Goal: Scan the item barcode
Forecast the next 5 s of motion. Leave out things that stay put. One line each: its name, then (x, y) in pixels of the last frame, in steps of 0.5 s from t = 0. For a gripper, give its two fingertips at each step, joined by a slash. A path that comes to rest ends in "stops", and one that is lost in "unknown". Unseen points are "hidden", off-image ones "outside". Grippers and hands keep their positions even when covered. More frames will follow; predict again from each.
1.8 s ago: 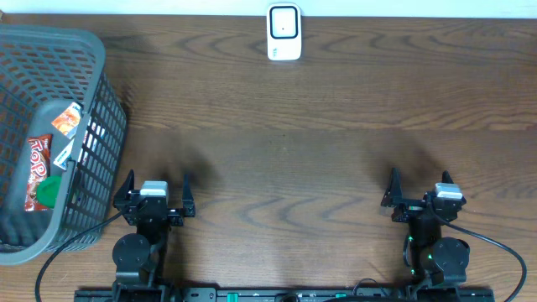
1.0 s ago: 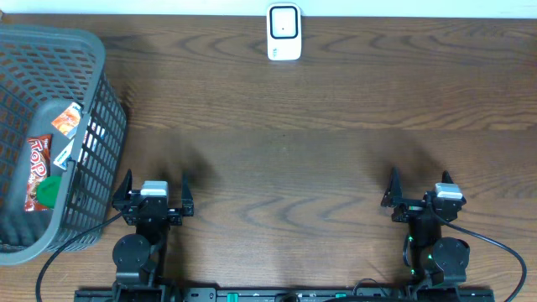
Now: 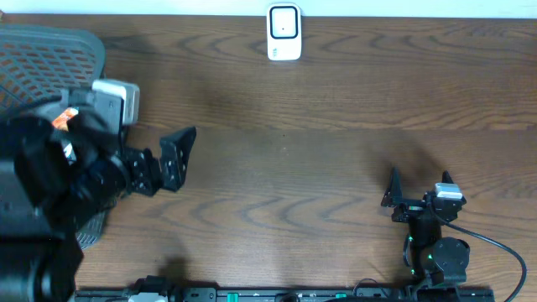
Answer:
white jar with green lid: hidden hidden (52, 190) (52, 190) (52, 190) hidden hidden (50, 188) (101, 140) (181, 107) (246, 140)
robot's left gripper: (133, 115)/(191, 130) outside/(18, 117) outside/(11, 166) (29, 219)/(42, 173) (50, 214)/(64, 173) (54, 213)/(67, 178) (61, 212)/(70, 188) (53, 207)/(62, 181) (14, 150)/(24, 117) (181, 114)/(209, 106) (237, 140)/(262, 133)

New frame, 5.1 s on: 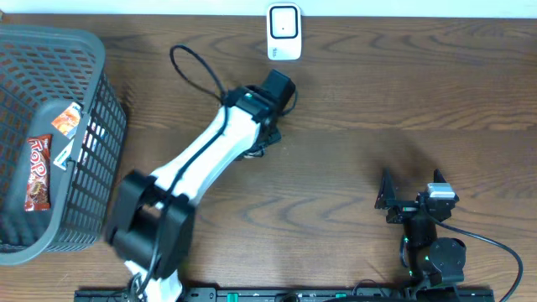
robot's left gripper: (238, 147)/(260, 136) (250, 160)/(263, 135) (248, 130)/(278, 97) outside/(1, 104) (18, 161)/(12, 112) (69, 159)/(58, 126) (85, 160)/(66, 132) (93, 167)/(70, 143) (79, 172)/(57, 147) (81, 176)/(64, 150) (81, 168)/(72, 152)

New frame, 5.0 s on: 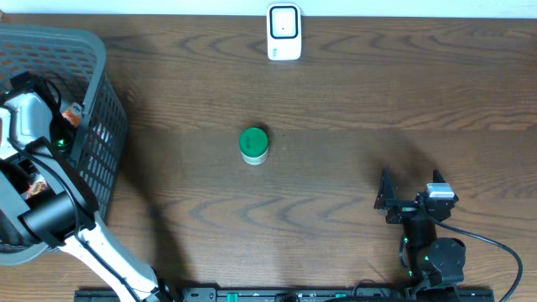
white Panadol box: (82, 144) (71, 156) (22, 120) (134, 132) (222, 145) (269, 173) (297, 180) hidden (308, 173) stops
robot's left gripper: (81, 168)/(72, 152) (52, 167)/(46, 151) outside (114, 146)/(116, 121) (203, 146)/(219, 128) (272, 169)/(292, 168) (290, 164)/(307, 171) (294, 178)/(316, 205) (217, 131)/(261, 152) outside/(21, 116) outside/(22, 148)

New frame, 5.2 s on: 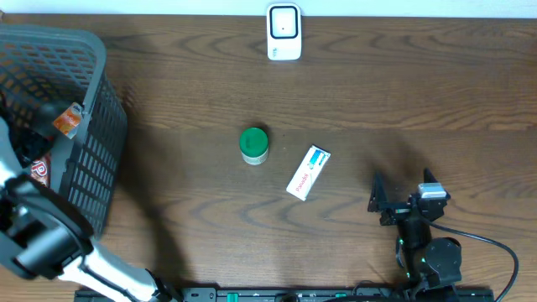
red candy bar: (38, 173) (38, 173) (36, 168) (25, 145) (110, 142) (260, 151) (297, 168) (324, 180) (332, 186) (327, 185) (326, 185)
robot's left gripper: outside/(34, 159) (16, 186)/(53, 166) (41, 174)/(44, 173) (45, 167)/(47, 166) (46, 99)/(48, 98) (265, 157)/(266, 158) (314, 174)/(315, 173) (313, 177)/(316, 175) (312, 175)/(317, 172) (298, 113)/(307, 136) (32, 81)/(41, 57)

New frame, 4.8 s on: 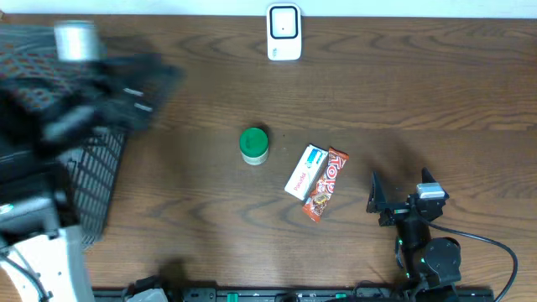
small orange and white packet: hidden (68, 120) (68, 120) (68, 120) hidden hidden hidden (98, 122) (191, 156) (253, 184) (264, 194)
robot's left gripper: (136, 58)/(157, 63) (7, 140)/(16, 102) (25, 123)/(52, 90) (47, 129)/(72, 100) (60, 128)/(88, 105) (63, 133)/(80, 119) outside (135, 129)/(163, 127) (217, 151)/(238, 168) (245, 178)/(257, 194) (274, 186)/(275, 207)

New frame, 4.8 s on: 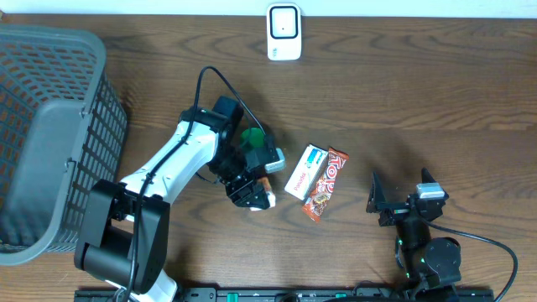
robot's left gripper: (262, 187)/(267, 206) (282, 184)/(280, 206) (268, 181)/(267, 205) (264, 182)/(263, 206) (263, 184)/(261, 219) (261, 153)/(265, 197) (122, 82)/(190, 94) (31, 77)/(126, 68) (47, 78)/(123, 84) (16, 115)/(104, 115) outside/(90, 159)
robot's right gripper: (375, 173)/(420, 169) (375, 173)/(420, 169) (375, 173)/(420, 169) (375, 173)/(420, 169) (375, 173)/(420, 169) (375, 173)/(420, 169) (375, 173)/(420, 169) (375, 173)/(420, 169) (375, 173)/(420, 169) (350, 188)/(389, 171) (361, 190)/(407, 161)

